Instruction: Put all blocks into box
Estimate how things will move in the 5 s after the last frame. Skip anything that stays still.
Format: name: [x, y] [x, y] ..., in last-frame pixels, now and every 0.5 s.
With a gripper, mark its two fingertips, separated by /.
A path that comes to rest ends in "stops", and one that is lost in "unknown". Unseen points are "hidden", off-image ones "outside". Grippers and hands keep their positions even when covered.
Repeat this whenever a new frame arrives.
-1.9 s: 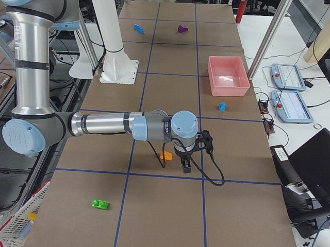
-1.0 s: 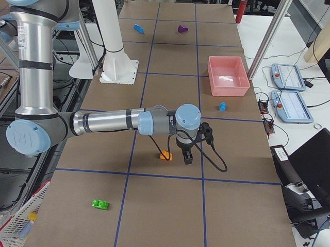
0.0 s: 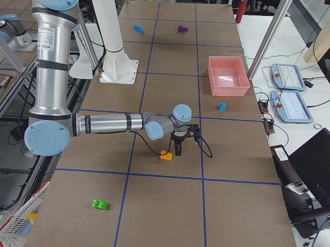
orange block: [166, 156] [167, 154] [167, 152] [168, 150] [184, 126] [204, 96] [221, 71] [230, 58] [234, 57] [237, 57] [235, 63]
purple block: [183, 29] [183, 29] [183, 29] [183, 29] [183, 29] [183, 29] [183, 29] [182, 29] [180, 27] [178, 25] [184, 22]
robot's left gripper: outside outside outside outside/[188, 1] [184, 8]/[185, 12] [185, 15]/[187, 20] [186, 22]/[189, 27] [183, 26]/[186, 31] [182, 29]/[184, 33] [177, 27]/[178, 28] [181, 25]/[182, 26]
robot's right gripper: [176, 140]/[177, 154] [167, 147]/[168, 161] [164, 151]/[165, 163] [166, 148]/[166, 153] [177, 126]/[177, 132] [202, 95]/[202, 100] [222, 69]/[223, 74] [228, 56]/[228, 61] [232, 56]/[233, 60] [234, 56]/[236, 60] [232, 64]/[234, 68]

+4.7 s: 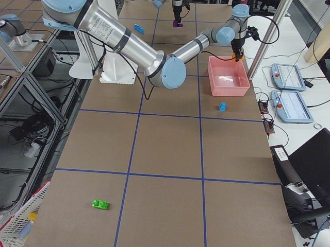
orange block: [238, 57] [234, 66] [230, 75] [226, 83] hidden hidden hidden hidden hidden hidden hidden
purple block: [177, 24] [187, 21] [196, 18] [205, 15] [211, 28] [217, 42] [224, 56] hidden hidden hidden hidden
small blue block: [222, 107] [222, 107] [222, 107] [222, 107] [222, 107] [222, 107] [222, 107] [222, 107] [222, 107] [225, 105] [232, 94]
robot's left gripper: [177, 26]/[178, 27] [185, 24]/[186, 26] [194, 18]/[196, 20] [204, 17]/[206, 18] [219, 35]/[222, 36] [225, 50]/[228, 51] [226, 58]/[228, 59] [224, 60]/[227, 61] [225, 61]/[228, 62] [222, 59]/[229, 62] [219, 52]/[226, 56]
robot's right gripper: [235, 58]/[237, 61] [230, 68]/[232, 71] [228, 73]/[230, 78] [234, 67]/[238, 77] [234, 74]/[238, 84] [223, 92]/[229, 102] [219, 99]/[224, 109] [219, 102]/[224, 111] [219, 103]/[224, 111] [223, 105]/[225, 108] [230, 93]/[232, 97]

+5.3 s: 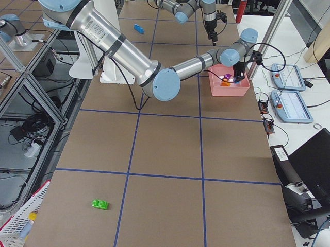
small blue block: [237, 80] [235, 76] [234, 72] [236, 79] stops
robot's left gripper: [209, 39]/[213, 45] [187, 24]/[187, 30] [173, 14]/[171, 20] [160, 15]/[157, 20] [151, 20]/[147, 25] [147, 23]/[143, 28] [145, 24]/[140, 28] [142, 24]/[137, 29] [141, 26]/[136, 30] [141, 28]/[136, 32] [139, 29]/[137, 31]
robot's right gripper: [235, 77]/[236, 81] [236, 69]/[237, 72] [232, 70]/[233, 73] [230, 67]/[232, 73] [227, 60]/[229, 69] [216, 61]/[218, 70] [202, 68]/[205, 76] [197, 75]/[200, 84] [189, 88]/[194, 98] [182, 102]/[188, 112] [175, 116]/[182, 128]

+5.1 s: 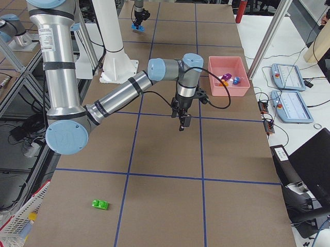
long blue block: [138, 28] [144, 25] [151, 23] [167, 22] [186, 22] [198, 21] [206, 22] [215, 27] [226, 38] [230, 50] [228, 58]
robot's left gripper: [139, 28]/[137, 30] [139, 25]/[137, 26] [149, 24]/[148, 25] [170, 23]/[169, 24] [188, 24]/[188, 25] [198, 20]/[199, 21] [203, 21]/[204, 22] [217, 27]/[218, 28] [228, 39]/[229, 40] [230, 52]/[231, 53] [227, 58]/[229, 60]
robot's right gripper: [174, 118]/[181, 130] [163, 134]/[170, 147] [153, 144]/[160, 159] [142, 165]/[147, 181] [115, 188]/[116, 206] [104, 196]/[102, 215] [102, 196]/[100, 214] [103, 200]/[102, 209] [109, 196]/[108, 203] [116, 184]/[116, 190] [135, 157]/[135, 164]

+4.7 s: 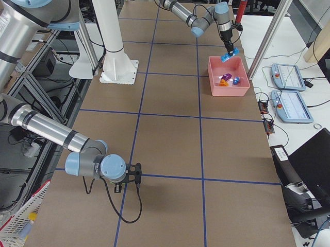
long blue block: [230, 55] [227, 60] [224, 66] [222, 70] [222, 70] [222, 70] hidden hidden hidden hidden [222, 70]
green block: hidden hidden hidden [208, 83] [218, 79] [227, 75] [227, 77] [225, 81] [223, 84] stops
robot's left gripper: [229, 55]/[231, 56] [226, 57]/[229, 61] [225, 47]/[228, 52] [219, 27]/[220, 33] [208, 13]/[206, 20] [198, 7]/[195, 13] [195, 5]/[191, 12] outside/[193, 6] outside outside outside
robot's right gripper: [121, 176]/[120, 183] [146, 149]/[146, 156] [189, 114]/[190, 120] [211, 75]/[212, 80] [224, 68]/[225, 72] [229, 71]/[231, 74] [230, 70]/[232, 75] [233, 65]/[238, 75] [230, 94]/[236, 106] [203, 136]/[208, 151] [190, 153]/[195, 171]

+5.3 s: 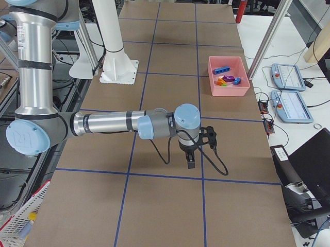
robot's right gripper: [188, 147]/[191, 165] [171, 150]/[172, 168] [170, 153]/[171, 172] [176, 153]/[176, 171] [176, 153]/[177, 171] [176, 153]/[176, 172] [177, 154]/[176, 173] stops

